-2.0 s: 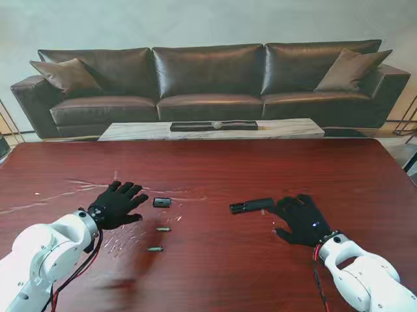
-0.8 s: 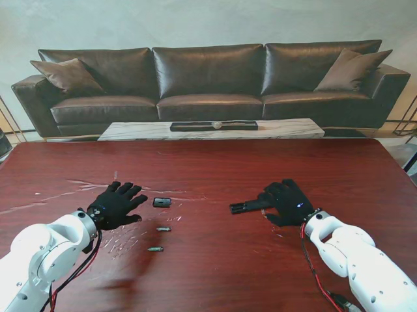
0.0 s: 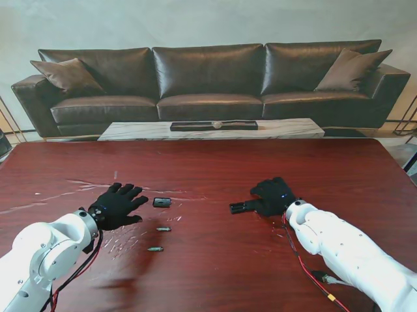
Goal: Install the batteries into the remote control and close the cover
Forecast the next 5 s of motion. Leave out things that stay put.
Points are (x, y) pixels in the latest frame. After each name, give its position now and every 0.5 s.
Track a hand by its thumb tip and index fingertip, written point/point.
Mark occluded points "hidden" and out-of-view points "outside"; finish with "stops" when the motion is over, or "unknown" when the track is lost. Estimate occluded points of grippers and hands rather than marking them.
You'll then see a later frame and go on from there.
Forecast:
black remote control: (251, 206) (251, 200) (248, 205) (235, 213) (223, 217) (217, 219) (211, 220) stops
left black-gloved robot hand: (141, 219)/(147, 198) (141, 220)/(147, 199) (141, 220)/(147, 199) (141, 221)/(147, 199) (141, 221)/(146, 200) (140, 221)/(146, 200) (140, 221)/(145, 200) (139, 221)/(145, 200) (140, 221)/(146, 200) (145, 223)/(150, 202) (151, 225)/(159, 204)
right black-gloved robot hand: (255, 208)/(251, 192) (256, 206)/(250, 190) (251, 208)/(246, 194) (237, 217)/(233, 202) (225, 222)/(220, 207) (219, 223)/(214, 209) (213, 225)/(207, 210) (212, 228)/(203, 211) (220, 233)/(207, 210) (237, 228)/(227, 201) (250, 230)/(242, 201)

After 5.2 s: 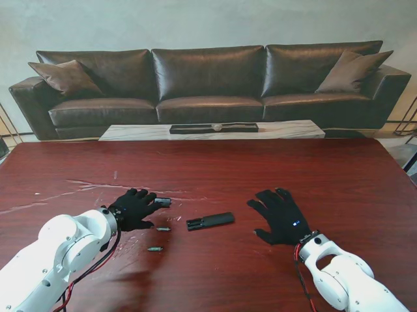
left black-gloved robot hand: (153, 226)/(162, 205) (156, 228)/(164, 209) (158, 231)/(166, 214) (161, 233)/(168, 218) (163, 233)/(169, 220) (163, 231)/(169, 221) (162, 230)/(168, 220) (163, 229)/(169, 220) (165, 229)/(170, 221) (166, 229)/(171, 221) (168, 228)/(174, 220)
right black-gloved robot hand: (255, 231)/(248, 202) (257, 231)/(251, 202) (260, 231)/(254, 202) (262, 231)/(257, 202) stops

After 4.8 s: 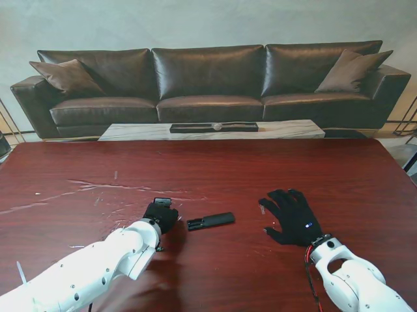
small green battery: hidden hidden (162, 225) (164, 224) (170, 219) (181, 218) (192, 218) (194, 220) stops
left black-gloved robot hand: (168, 228)/(174, 220) (168, 228)/(174, 220) (162, 227)/(169, 218) (164, 226)/(171, 218) (169, 221)/(177, 214) (180, 221)/(187, 214) (190, 220)/(197, 214) (192, 222)/(199, 216) (192, 224)/(199, 218) (192, 224)/(199, 218) (192, 223)/(201, 215)

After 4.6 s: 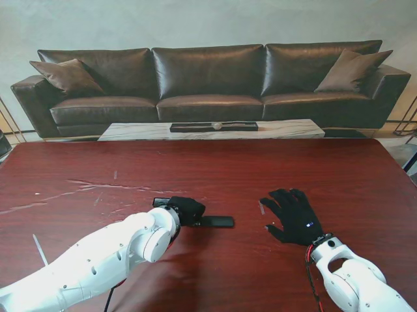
left black-gloved robot hand: (192, 224)/(199, 218) (192, 222)/(201, 213) (191, 221)/(203, 209) (195, 224)/(203, 216) (195, 223)/(203, 216) (195, 223)/(202, 215) (193, 224)/(199, 216) (191, 223)/(199, 214) (190, 223)/(198, 214) (189, 224)/(198, 215) (192, 224)/(203, 216)
right black-gloved robot hand: (266, 226)/(260, 200) (266, 226)/(260, 200) (266, 226)/(260, 200) (266, 226)/(260, 200) (266, 226)/(260, 200) (264, 228)/(258, 202) (242, 229)/(233, 205) (228, 223)/(219, 199) (222, 229)/(215, 209) (222, 226)/(215, 209) (221, 225)/(214, 208)

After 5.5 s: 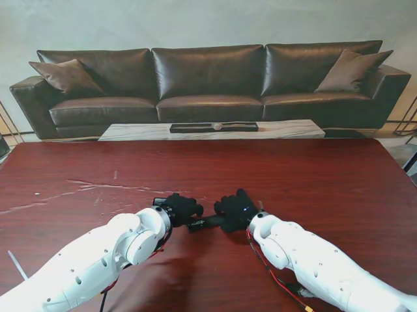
left black-gloved robot hand: (191, 222)/(200, 214) (194, 225)/(203, 216) (197, 225)/(209, 217) (196, 224)/(207, 217) (193, 224)/(205, 217) stops

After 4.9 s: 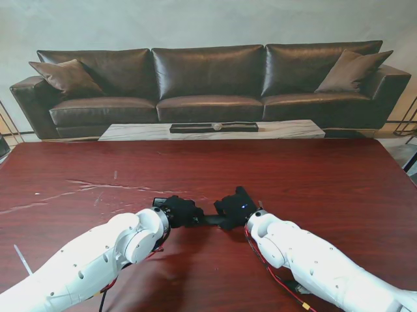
left black-gloved robot hand: (191, 224)/(202, 218) (191, 223)/(202, 218) (190, 222)/(202, 217) (190, 221)/(201, 217) (189, 220)/(201, 216) (189, 220)/(200, 216) (188, 219)/(199, 215) (187, 218)/(198, 216) (186, 218)/(198, 216) (182, 220)/(193, 216) (171, 223)/(180, 215)

